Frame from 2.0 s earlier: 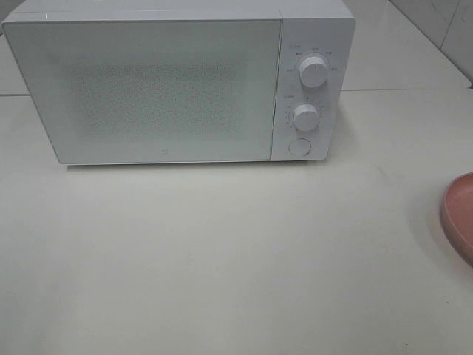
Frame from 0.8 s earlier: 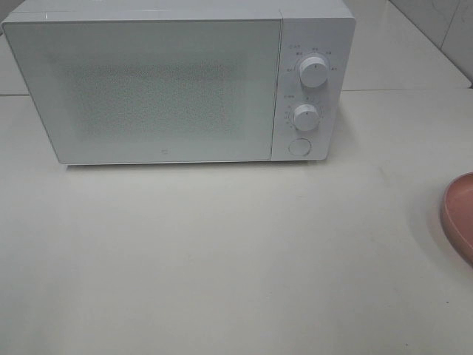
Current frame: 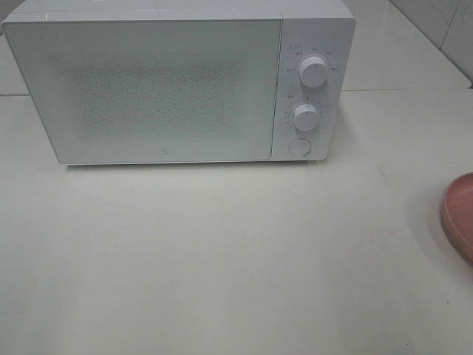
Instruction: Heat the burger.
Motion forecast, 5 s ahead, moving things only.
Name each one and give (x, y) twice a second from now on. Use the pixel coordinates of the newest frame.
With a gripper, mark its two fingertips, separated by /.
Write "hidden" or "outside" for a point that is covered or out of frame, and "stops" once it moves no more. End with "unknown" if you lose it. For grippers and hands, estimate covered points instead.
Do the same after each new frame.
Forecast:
gripper: outside outside outside outside (435, 154)/(440, 154) (397, 180)/(403, 180) (372, 181)/(378, 181) (352, 163)/(358, 163) (347, 153)/(352, 157) (346, 145)/(348, 151) (338, 160)/(340, 166)

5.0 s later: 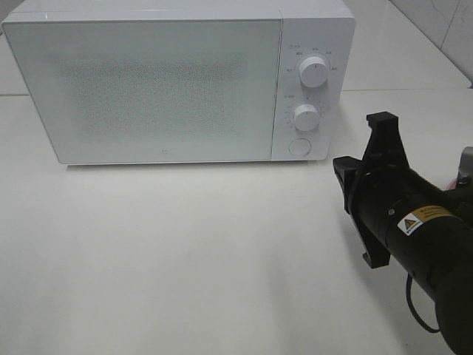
microwave door: (151, 90) (151, 90) (151, 90) (151, 90) (151, 90) (151, 90) (151, 90) (151, 90) (143, 101) (122, 127) (102, 154)
gripper: (338, 160)/(340, 166) (338, 172)/(340, 178) (315, 177)/(316, 183) (309, 162)/(309, 167) (303, 153)/(304, 158) (299, 148)/(300, 153) (299, 145)/(300, 149) stops

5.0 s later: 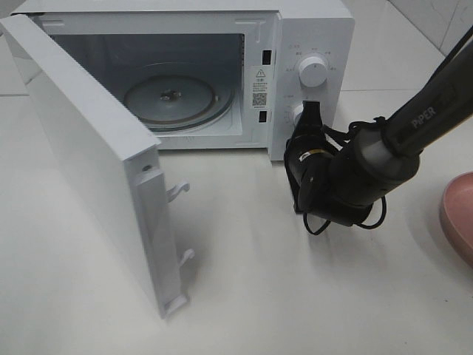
microwave door: (102, 154) (72, 171) (43, 189) stops
gripper: (296, 144)/(297, 149) (296, 144)/(297, 148) (296, 143)/(297, 148) (293, 138)/(293, 143) (284, 164)/(286, 169) (298, 212)/(303, 214) (343, 259)/(361, 256) (378, 263)/(407, 257) (416, 248)/(448, 240) (428, 227)/(470, 220) (431, 220)/(472, 212)

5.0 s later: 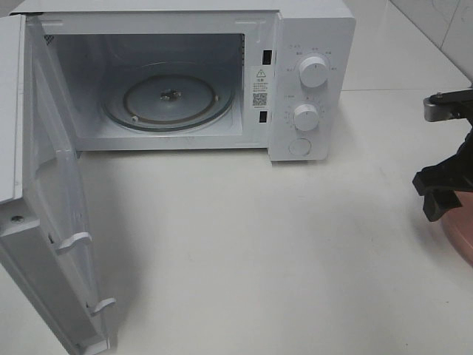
pink plate: (463, 217) (463, 217) (463, 217) (463, 217) (463, 218) (466, 220) (466, 223) (464, 227) hidden hidden hidden
gripper: (431, 220)/(472, 212) (429, 236)/(472, 229) (428, 245)/(470, 238) (435, 248)/(465, 242) (449, 245)/(461, 240) (457, 247)/(466, 242) (457, 249)/(466, 244) (452, 252)/(461, 246) (466, 242)/(472, 237) stops

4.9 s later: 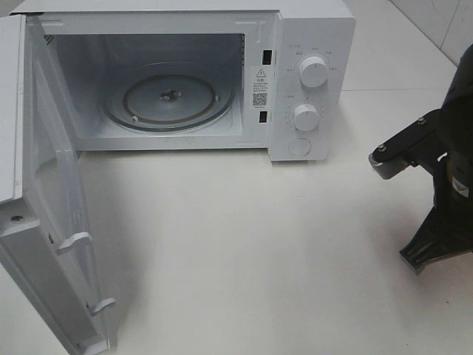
pink plate: hidden hidden (454, 218) (438, 224) (417, 217) (391, 207) (350, 210) (303, 207) (258, 215) (247, 200) (242, 202)
burger: hidden hidden hidden hidden (444, 182) (412, 169) (360, 168) (311, 161) (262, 162) (248, 151) (237, 154)
gripper: (466, 243)/(472, 237) (459, 255)/(465, 249) (449, 268)/(454, 261) (436, 282)/(439, 272) (421, 280)/(423, 270) (396, 272)/(398, 261) (362, 276)/(363, 265) (324, 271)/(325, 260) (291, 274)/(291, 263) (286, 249)/(285, 239) (288, 243)/(286, 233)

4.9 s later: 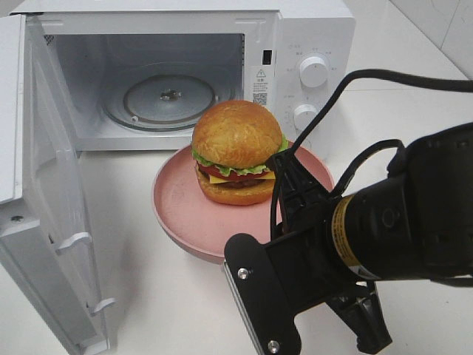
pink plate: (243, 200) (238, 209) (230, 201) (224, 194) (216, 190) (201, 177) (185, 160) (169, 139) (154, 127) (148, 113) (145, 102)
burger: (239, 152) (232, 163) (226, 156) (221, 150) (213, 146) (200, 135) (185, 121) (171, 103) (157, 92) (152, 79) (152, 70)
gripper: (287, 243)/(286, 233) (288, 243)/(286, 233) (286, 229)/(283, 218) (283, 217)/(281, 207) (274, 212)/(272, 202) (255, 198)/(253, 189) (234, 178)/(231, 170) (211, 155)/(209, 147) (192, 142)/(190, 134) (180, 127)/(178, 120) (169, 115)/(168, 107)

